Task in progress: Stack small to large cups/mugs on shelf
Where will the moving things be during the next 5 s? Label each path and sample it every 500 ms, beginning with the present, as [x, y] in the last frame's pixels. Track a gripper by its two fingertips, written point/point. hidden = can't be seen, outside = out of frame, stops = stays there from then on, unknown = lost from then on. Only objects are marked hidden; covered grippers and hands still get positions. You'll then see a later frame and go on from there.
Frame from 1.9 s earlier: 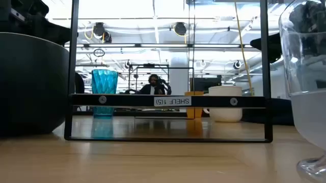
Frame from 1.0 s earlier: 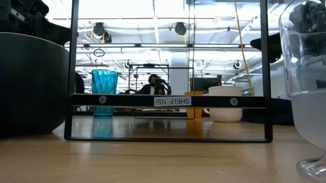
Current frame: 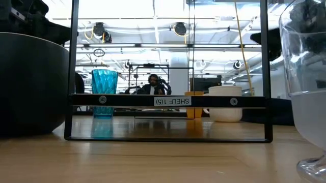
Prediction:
robot's left gripper: [80, 34]/[79, 33] outside outside outside outside outside [96, 18]/[100, 12] [89, 42]/[90, 36] [98, 59]/[96, 54] [103, 66]/[101, 62] [104, 72]/[102, 69]
robot's right gripper: [250, 47]/[249, 47] outside outside outside outside outside outside outside outside outside outside

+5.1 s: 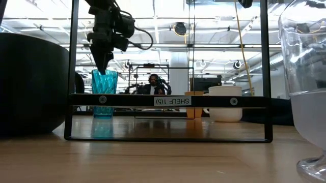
blue faceted tumbler: [104, 93] [104, 94] [98, 90] [97, 70] [114, 32] hidden hidden hidden hidden hidden hidden
robot's left gripper: [104, 74]/[102, 71] [103, 75]/[102, 74] [99, 73]/[99, 73] [93, 52]/[93, 52] [111, 2]/[111, 1] outside outside outside outside outside outside
robot's right gripper: outside outside outside outside outside/[202, 17] outside/[188, 21] outside outside outside outside outside

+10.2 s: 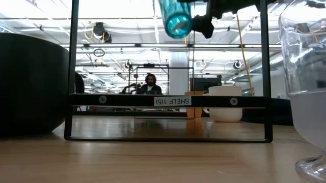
blue faceted tumbler: [175, 10] [178, 20] [190, 46] [188, 54] [185, 62] [184, 69] [183, 71] [181, 74] [177, 75] stops
white mug: [224, 104] [224, 104] [224, 104] [224, 104] [224, 104] [224, 104] [224, 104] [224, 104] [224, 104] [224, 104] [235, 104]
robot's right gripper: [176, 8]/[177, 30] [176, 26]/[182, 37] [186, 57]/[194, 63] [184, 60]/[192, 65] [179, 76]/[188, 78] [181, 81]/[191, 83] [181, 82]/[190, 85] [177, 90]/[186, 92] [174, 92]/[183, 93] [176, 96]/[185, 95] [178, 102]/[187, 101]

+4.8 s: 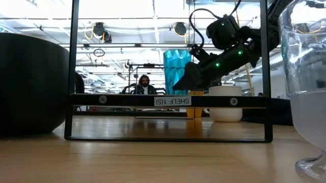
white mug: [224, 104] [252, 104] stops
robot's left gripper: outside outside outside outside outside [84, 6]/outside [70, 1]/outside [52, 12]/outside [46, 10]/outside [47, 25]/[36, 10] [44, 38]/[32, 28]
robot's right gripper: [176, 97]/[185, 97] [177, 101]/[187, 100] [181, 90]/[190, 92] [186, 82]/[192, 87] [197, 27]/[202, 45] [206, 7]/[208, 29] outside/[211, 23] outside/[219, 5] outside/[225, 5] stops

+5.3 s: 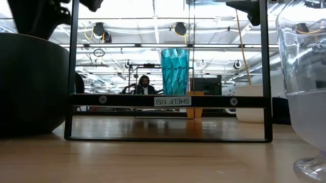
black mug: [21, 84] [21, 84] [21, 84] [18, 82] [15, 77] [54, 56] [88, 55] [104, 59] [118, 64] [127, 68] [132, 71]
robot's left gripper: [37, 48]/[25, 38] [37, 60]/[25, 54] [31, 70]/[16, 64] [25, 67]/[24, 67] [33, 69]/[32, 69] [53, 53]/[53, 53] [80, 52]/[80, 52] [102, 56]/[103, 56] [107, 59]/[107, 59] [113, 61]/[114, 61] [120, 61]/[121, 61]
robot's right gripper: outside/[225, 7] outside/[226, 7] outside/[226, 7] outside/[225, 7] outside/[225, 7] outside/[224, 9] outside/[223, 10] outside/[223, 8] outside/[223, 8] outside/[223, 4] outside

